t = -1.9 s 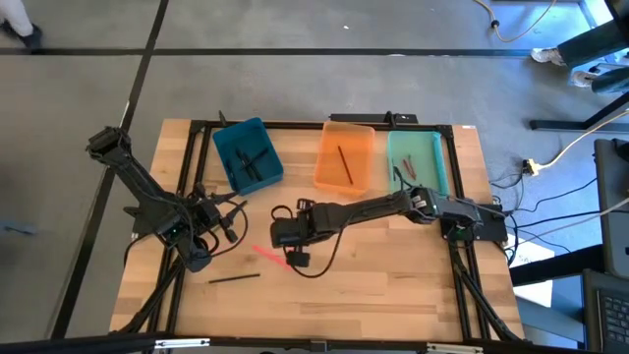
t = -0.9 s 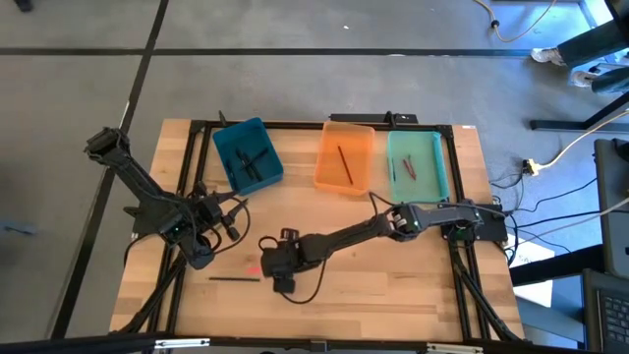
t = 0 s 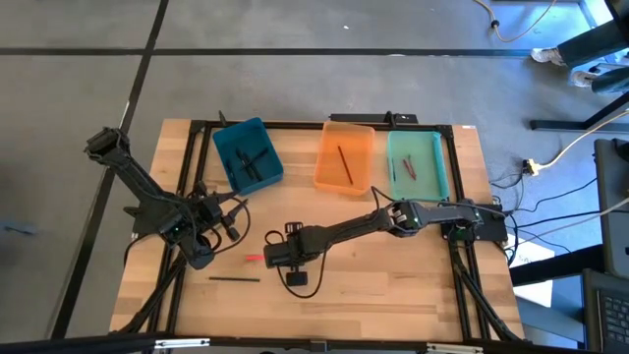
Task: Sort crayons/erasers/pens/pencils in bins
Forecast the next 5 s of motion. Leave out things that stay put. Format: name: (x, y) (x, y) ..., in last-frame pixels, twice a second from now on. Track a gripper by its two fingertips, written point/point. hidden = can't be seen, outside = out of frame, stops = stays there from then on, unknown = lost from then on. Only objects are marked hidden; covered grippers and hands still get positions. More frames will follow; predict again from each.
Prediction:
red pencil: (270, 258) (287, 217) (316, 169) (332, 137) hidden hidden hidden (341, 163) stops
robot's right gripper: (291, 257)/(291, 255) (303, 226)/(304, 224) (324, 183)/(325, 181) (336, 150)/(338, 148) (352, 160)/(353, 159) (349, 170)/(351, 169) (344, 172)/(351, 168) (328, 167)/(338, 160) (273, 192)/(278, 179) (249, 217)/(251, 204) (234, 222)/(235, 209)

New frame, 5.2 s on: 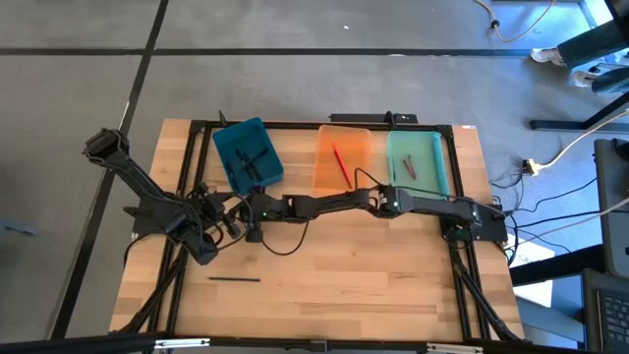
green pencil: hidden hidden hidden hidden hidden (240, 228) (255, 239) (255, 240) (255, 241) (257, 242) (260, 243)
robot's right gripper: (235, 218)/(236, 207) (238, 201)/(240, 195) (244, 205)/(244, 202) (237, 230)/(238, 225) (236, 235)/(237, 224) (242, 231)/(242, 229) (275, 247)/(275, 244) (269, 248)/(269, 239) (261, 246)/(261, 238) (267, 243)/(267, 243) (279, 240)/(279, 240)

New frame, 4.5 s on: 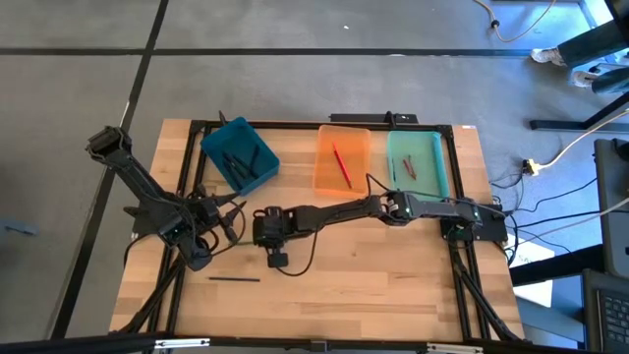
green pencil: (257, 242) (260, 243) (264, 244) (269, 245) (275, 245) (281, 245) (282, 247) (282, 250) (282, 251) (281, 252) (288, 241)
robot's right gripper: (267, 243)/(267, 243) (279, 240)/(279, 240) (281, 247)/(281, 242) (291, 248)/(291, 241) (293, 245)/(293, 244) (306, 239)/(306, 238) (289, 253)/(289, 249) (293, 253)/(293, 247) (294, 254)/(294, 253) (291, 254)/(291, 253) (295, 247)/(295, 246)

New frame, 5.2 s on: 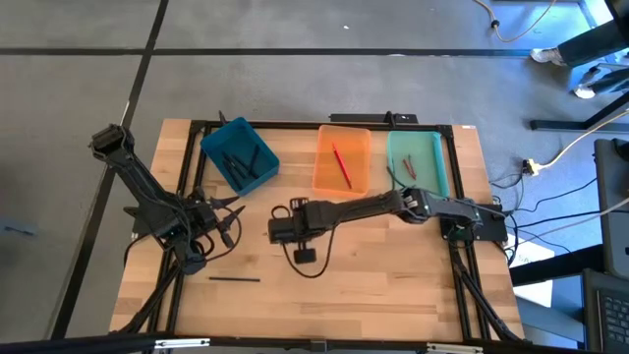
green pencil: (291, 237) hidden hidden (308, 218) (308, 218) (308, 218) (316, 204) (331, 181) (346, 158) (341, 164) (336, 168)
robot's right gripper: (297, 234)/(297, 233) (319, 191)/(320, 190) (307, 223)/(308, 215) (313, 223)/(313, 215) (313, 222)/(313, 218) (315, 226)/(315, 225) (313, 219)/(313, 217) (332, 168)/(332, 167) (353, 165)/(354, 164) (345, 166)/(350, 162) (298, 200)/(304, 191)

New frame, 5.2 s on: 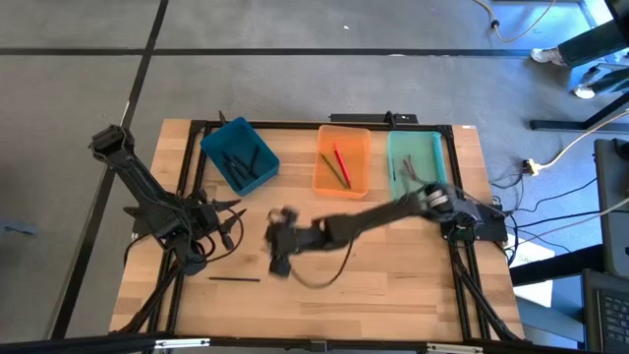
black pencil: (234, 279) (234, 279) (235, 276) (238, 266) (276, 231) (282, 225) (288, 219) (290, 218) (294, 217) (298, 225) (296, 228)
robot's right gripper: (263, 242)/(266, 231) (245, 280)/(244, 268) (252, 280)/(251, 270) (260, 267)/(260, 265) (292, 235)/(292, 234) (294, 224)/(295, 221) (292, 219)/(297, 211) (292, 220)/(295, 216) (296, 222)/(297, 221) (309, 193)/(309, 193) (305, 203)/(307, 200)

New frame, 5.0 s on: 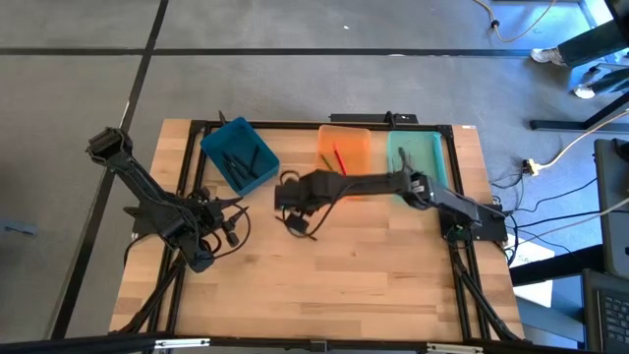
black pencil: (296, 228) (296, 228) (296, 228) (294, 227) (288, 221) (304, 190) (299, 197) (298, 197) (298, 197) (292, 206) (309, 206)
robot's right gripper: (305, 203)/(307, 200) (302, 237)/(304, 232) (306, 242)/(308, 237) (306, 241)/(306, 240) (301, 230)/(301, 229) (336, 162)/(336, 161) (319, 189)/(323, 186) (288, 210)/(294, 206) (296, 215)/(302, 211) (305, 224)/(307, 223) (317, 212)/(318, 212)

